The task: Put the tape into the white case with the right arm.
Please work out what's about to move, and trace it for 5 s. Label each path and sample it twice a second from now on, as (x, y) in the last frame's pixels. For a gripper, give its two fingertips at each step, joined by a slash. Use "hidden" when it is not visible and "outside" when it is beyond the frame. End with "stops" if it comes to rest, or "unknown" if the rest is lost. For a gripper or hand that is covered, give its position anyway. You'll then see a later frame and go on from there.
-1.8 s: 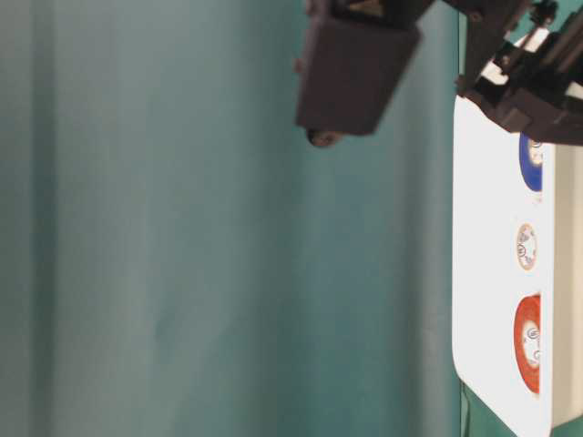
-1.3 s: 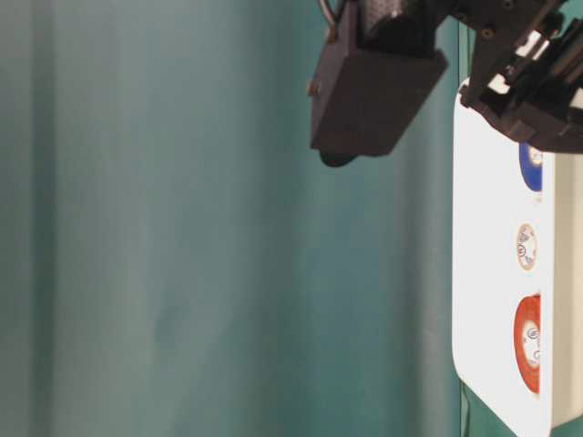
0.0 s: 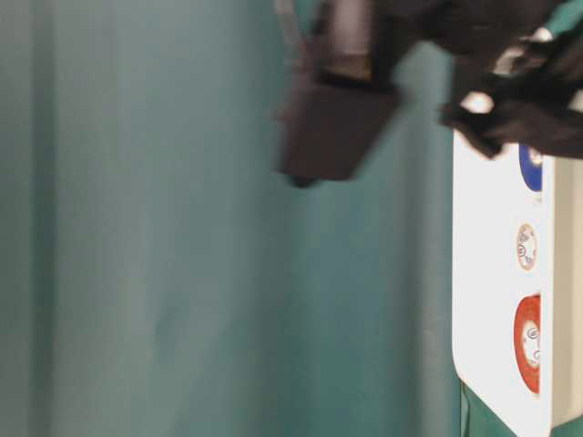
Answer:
black tape roll: hidden (578, 204) (492, 194) (448, 170) (458, 155) (488, 159) (508, 160) stops
robot's right gripper: outside outside (490, 198)/(484, 198) (455, 179)/(451, 177) (458, 155)/(453, 152) (482, 143)/(460, 132) (469, 51)/(448, 50) outside outside outside outside

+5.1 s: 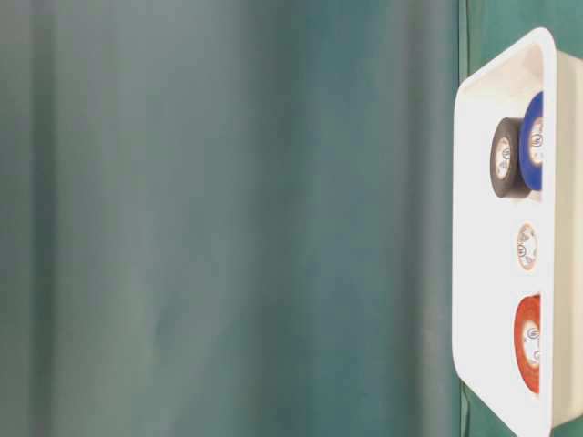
green tape roll: hidden hidden hidden hidden hidden hidden hidden hidden (544, 320) (457, 282) (429, 254)
robot's right gripper: outside outside outside outside outside outside outside outside outside (464, 289)/(459, 286) (434, 263)/(430, 260)

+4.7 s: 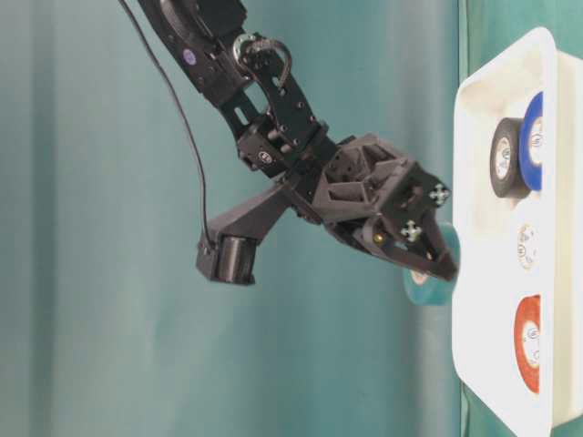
green tape roll: (432, 264) (427, 248) (489, 264) (495, 269) (502, 273) stops
robot's right gripper: (446, 275)/(441, 273) (437, 260)/(434, 257) (453, 267)/(425, 246) (468, 223)/(434, 205) (469, 71)/(435, 73) outside outside outside outside outside outside

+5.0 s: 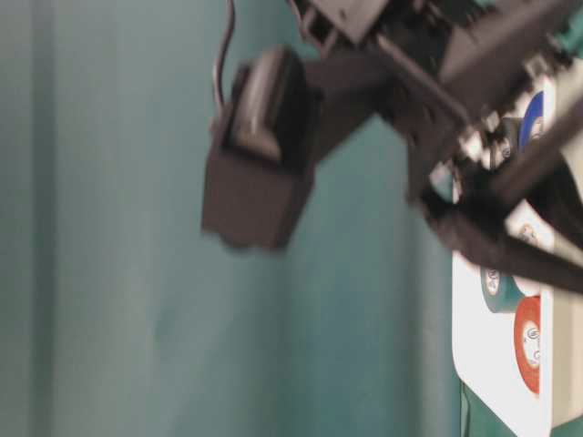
robot's right gripper: outside outside outside outside outside outside outside outside outside (413, 384)/(409, 376) (414, 356)/(411, 349)

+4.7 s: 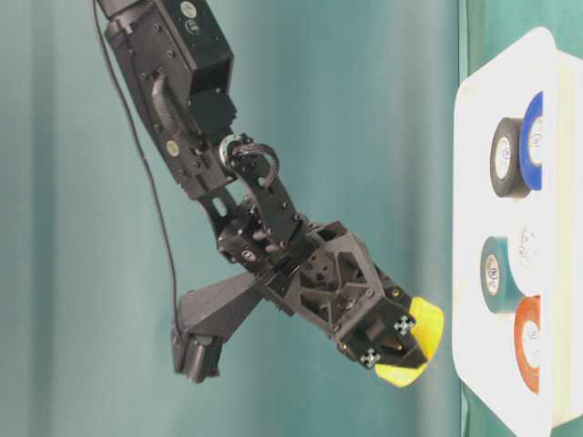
yellow tape roll: (410, 341) (409, 336) (447, 332) (502, 331) stops
robot's right gripper: (414, 362)/(411, 355) (413, 353)/(409, 346) (419, 367)/(403, 331) (404, 284)/(386, 254) (405, 133)/(386, 115) (385, 27)/(374, 22) outside outside outside outside outside

